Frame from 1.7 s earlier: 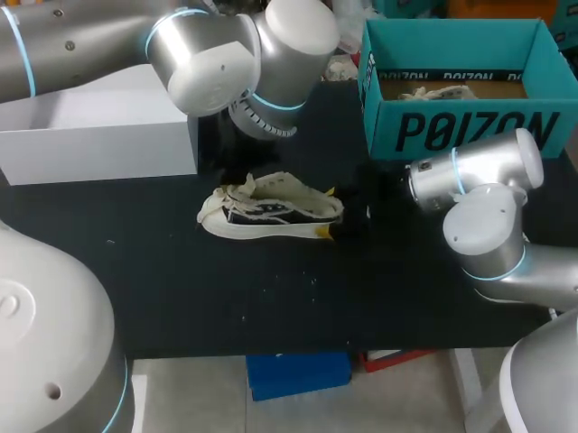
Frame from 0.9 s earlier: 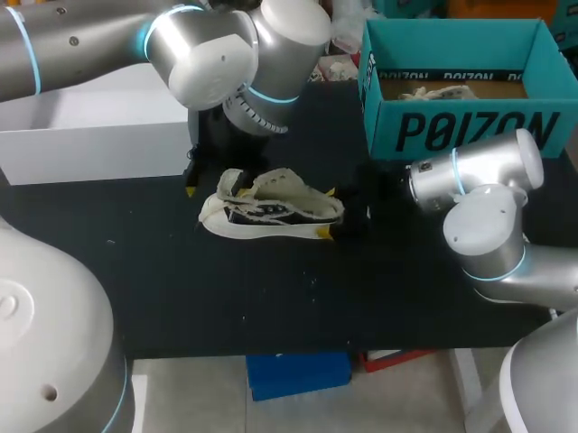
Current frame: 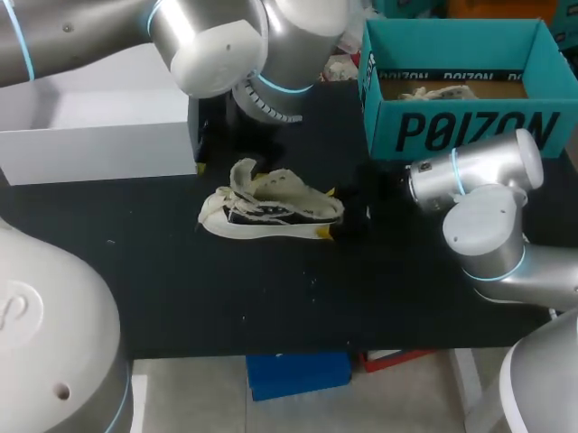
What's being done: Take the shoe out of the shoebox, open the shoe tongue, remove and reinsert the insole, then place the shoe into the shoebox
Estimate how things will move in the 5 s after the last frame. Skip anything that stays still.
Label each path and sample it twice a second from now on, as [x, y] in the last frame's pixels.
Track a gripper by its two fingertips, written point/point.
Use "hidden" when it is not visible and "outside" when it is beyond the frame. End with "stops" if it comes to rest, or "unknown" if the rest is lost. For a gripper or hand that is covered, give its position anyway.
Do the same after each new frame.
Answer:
robot's left gripper: [202, 168]/[247, 177] [240, 154]/[257, 161] [259, 157]/[259, 157] [274, 153]/[274, 153] [275, 157]/[275, 157] [282, 171]/[282, 171] [279, 183]/[279, 183] [282, 184]/[282, 184] [281, 190]/[281, 190] [284, 206]/[284, 206] [290, 220]/[290, 220]

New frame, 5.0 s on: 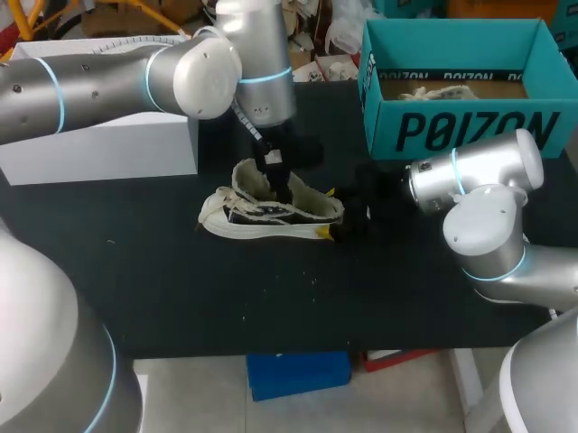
robot's left gripper: [290, 220]/[290, 220] [290, 227]/[290, 227] [291, 223]/[290, 231] [288, 224]/[288, 233] [281, 225]/[282, 234] [276, 219]/[277, 231] [272, 221]/[272, 225] [273, 223]/[273, 224] [273, 219]/[273, 221] [280, 213]/[279, 214] [298, 201]/[296, 217]

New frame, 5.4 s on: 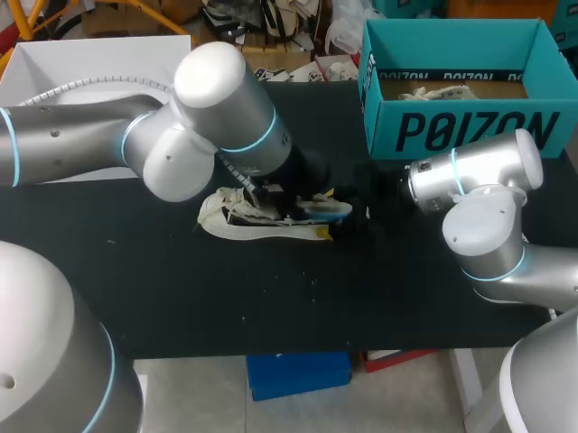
blue insole: [287, 213] [290, 210] [298, 201] [311, 189] [317, 181] [327, 168] [340, 138] [350, 109] [355, 90] [357, 79] [357, 76]
robot's left gripper: [309, 203]/[306, 219] [320, 203]/[318, 212] [320, 208]/[319, 211] [336, 181]/[335, 184] [337, 163]/[337, 165] [342, 155]/[342, 158] [347, 115]/[347, 117] [347, 70]/[346, 72] [351, 54]/[351, 55] [352, 39]/[351, 40] [352, 38]/[351, 40]

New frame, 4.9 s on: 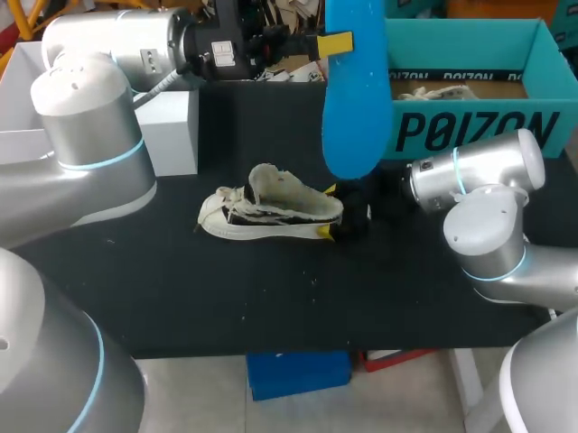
robot's right gripper: [315, 232]/[321, 202] [336, 217]/[336, 181] [345, 203]/[338, 166] [340, 200]/[332, 165] [335, 197]/[328, 163] [330, 200]/[325, 166] [325, 195]/[322, 161] [324, 196]/[322, 160] [329, 205]/[330, 169] [331, 219]/[332, 184] [332, 222]/[333, 188]

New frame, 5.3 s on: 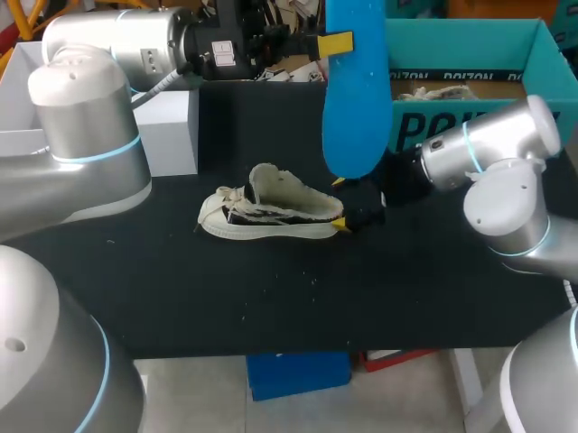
robot's right gripper: [331, 225]/[332, 192] [338, 220]/[339, 185] [342, 203]/[341, 167] [321, 193]/[319, 165] [303, 188]/[302, 171] [306, 189]/[306, 173] [320, 186]/[320, 167] [311, 191]/[311, 171] [300, 195]/[299, 176] [291, 196]/[291, 178] [290, 190]/[290, 189]

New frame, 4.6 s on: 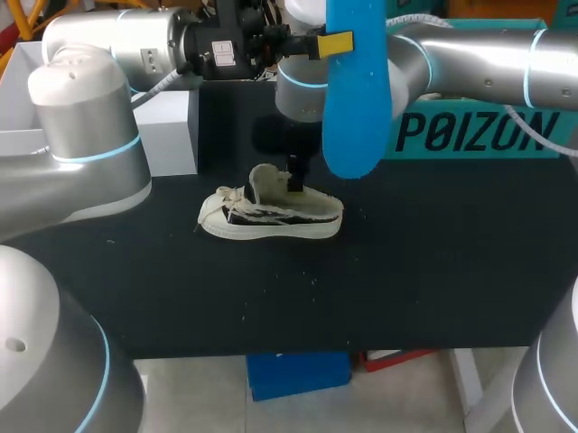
black and white canvas shoe: [271, 207] [272, 204] [290, 190] [309, 175] [311, 173] [309, 174] [307, 176] [310, 181] [314, 187] [316, 190] [318, 193]
robot's right gripper: [290, 196]/[290, 178] [290, 190]/[290, 190] [290, 190]/[290, 190] [323, 164]/[323, 163] [334, 139]/[335, 139] [331, 151]/[332, 151] [318, 164]/[319, 164] [317, 178]/[318, 178] [324, 189]/[324, 189] [330, 196]/[342, 198] [327, 172]/[365, 188]

